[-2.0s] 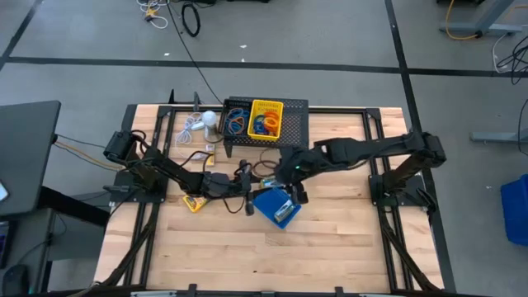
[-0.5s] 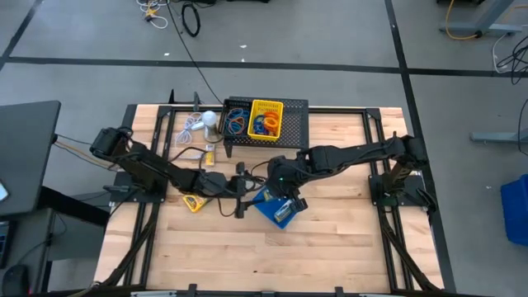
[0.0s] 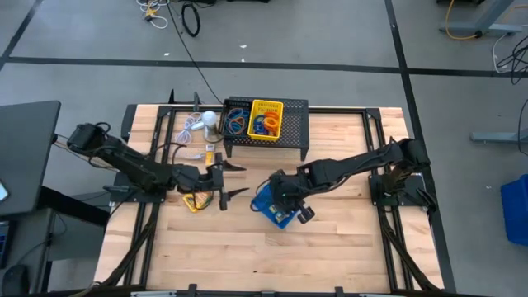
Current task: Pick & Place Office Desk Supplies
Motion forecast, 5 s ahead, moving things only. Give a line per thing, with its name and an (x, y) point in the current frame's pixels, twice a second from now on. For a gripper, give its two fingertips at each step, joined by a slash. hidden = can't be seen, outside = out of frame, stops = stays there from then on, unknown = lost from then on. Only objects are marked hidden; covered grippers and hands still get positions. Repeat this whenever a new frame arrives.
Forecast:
blue and green printed box: (279, 208) (292, 223) (292, 221) (291, 220) stops
yellow crayon box: (197, 200) (197, 200) (197, 200) (197, 200) (197, 200) (198, 200) (199, 200) (200, 201) (205, 203) (210, 207) (216, 212)
robot's left gripper: (247, 169)/(249, 188) (246, 167)/(249, 185) (246, 167)/(249, 184) (245, 166)/(248, 184) (245, 166)/(248, 184) (232, 173)/(235, 189) (210, 183)/(213, 189) (188, 178)/(188, 178) (187, 185)/(187, 186) (208, 200)/(208, 200) (222, 215)/(222, 215)
robot's right gripper: (282, 205)/(279, 201) (287, 214)/(283, 210) (289, 214)/(284, 208) (293, 214)/(287, 208) (289, 213)/(282, 204) (292, 215)/(286, 205) (299, 217)/(293, 207) stops

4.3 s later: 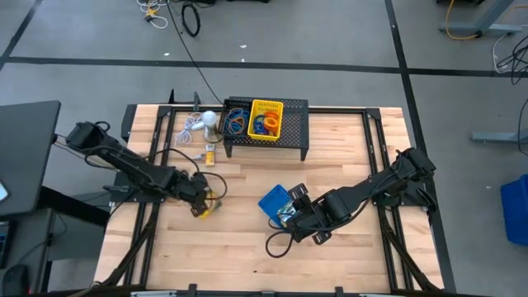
yellow crayon box: (207, 205) (213, 210) (219, 215) (225, 218) (229, 216) (229, 216) (229, 216) (233, 215) (231, 215) (232, 205) (244, 192)
robot's left gripper: (200, 196)/(200, 196) (225, 208)/(225, 208) (197, 222)/(197, 222) (211, 221)/(211, 221) (213, 220)/(212, 221) (215, 220)/(211, 227) (222, 211)/(216, 218) (224, 215)/(223, 215) (220, 219)/(220, 219) (217, 209)/(217, 209) (230, 197)/(230, 197)
robot's right gripper: (302, 219)/(296, 209) (301, 218)/(296, 208) (301, 217)/(295, 207) (300, 214)/(294, 204) (299, 215)/(294, 205) (298, 215)/(293, 205) (298, 215)/(293, 205) (298, 215)/(293, 205) (288, 221)/(283, 211) (263, 232)/(257, 218) (255, 210)/(252, 196)

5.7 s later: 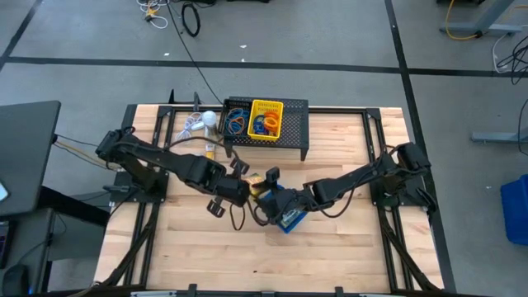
yellow crayon box: (255, 185) (255, 182) (254, 181) (251, 186) (251, 178) (254, 174) (257, 175) (259, 175) (263, 177) (265, 172) (269, 169)
robot's left gripper: (240, 188)/(240, 188) (246, 187)/(246, 187) (231, 171)/(230, 176) (231, 176)/(231, 182) (217, 172)/(218, 179) (238, 165)/(238, 183) (255, 168)/(253, 187) (258, 171)/(257, 180) (259, 175)/(258, 181) (259, 168)/(259, 173) (265, 166)/(266, 171)
robot's right gripper: (254, 199)/(252, 185) (254, 185)/(255, 178) (256, 180)/(257, 175) (249, 187)/(249, 182) (248, 187)/(247, 180) (251, 182)/(250, 175) (253, 179)/(253, 173) (254, 181)/(253, 175) (269, 184)/(268, 168) (279, 175)/(279, 160) (276, 177)/(274, 162)

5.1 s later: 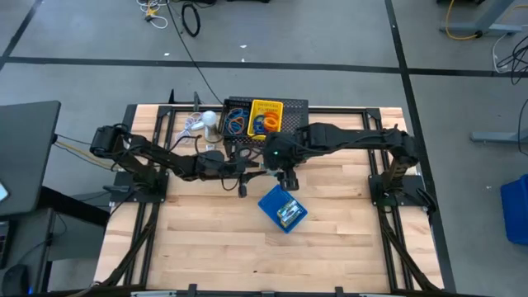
yellow crayon box: (270, 169) hidden hidden hidden hidden hidden hidden hidden (285, 205) stops
robot's left gripper: (265, 166)/(266, 171) (265, 166)/(265, 171) (264, 167)/(265, 176) (253, 162)/(254, 178) (239, 155)/(242, 170) (236, 152)/(239, 167) (236, 151)/(239, 166) (236, 151)/(239, 166) (232, 152)/(236, 166) (221, 158)/(224, 171) (215, 157)/(221, 168)
robot's right gripper: (276, 177)/(274, 163) (272, 175)/(270, 164) (274, 175)/(273, 169) (276, 185)/(275, 180) (281, 204)/(278, 199) (287, 207)/(283, 203) (287, 208)/(283, 203) (290, 210)/(282, 198) (284, 205)/(279, 193) (297, 203)/(293, 191) (303, 200)/(301, 188)

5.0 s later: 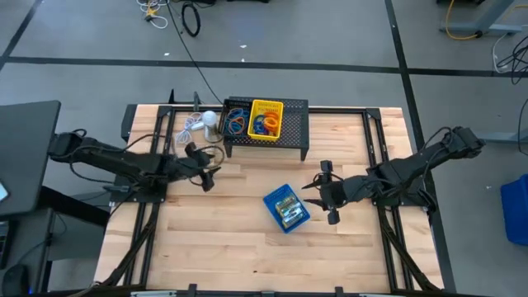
robot's left gripper: (215, 157)/(221, 168) (209, 158)/(214, 169) (208, 159)/(210, 164) (216, 175)/(216, 175) (215, 168)/(214, 176) (208, 155)/(207, 167) (209, 160)/(209, 172) (220, 191)/(218, 202) (224, 187)/(222, 200) (223, 182)/(221, 195) (224, 189)/(224, 193)

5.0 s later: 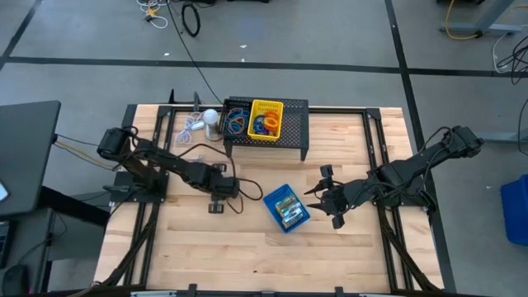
small yellow and white pack: hidden (239, 202) (241, 200) (245, 197) (248, 195) (251, 193) (253, 194) (261, 191) (273, 199) (281, 207) (280, 206)
robot's left gripper: (224, 189)/(224, 193) (239, 193)/(239, 196) (245, 200)/(245, 202) (249, 196)/(248, 198) (253, 192)/(252, 194) (256, 195)/(255, 197) (256, 195)/(255, 197) (256, 191)/(250, 204) (247, 170)/(243, 184) (239, 159)/(239, 173) (234, 155)/(235, 169)
robot's right gripper: (307, 206)/(304, 194) (299, 210)/(296, 199) (276, 207)/(272, 198) (267, 203)/(259, 191) (260, 200)/(253, 190) (258, 199)/(253, 193) (256, 197)/(255, 196) (256, 195)/(256, 194) (270, 190)/(269, 189) (277, 194)/(276, 193) (279, 197)/(278, 195)

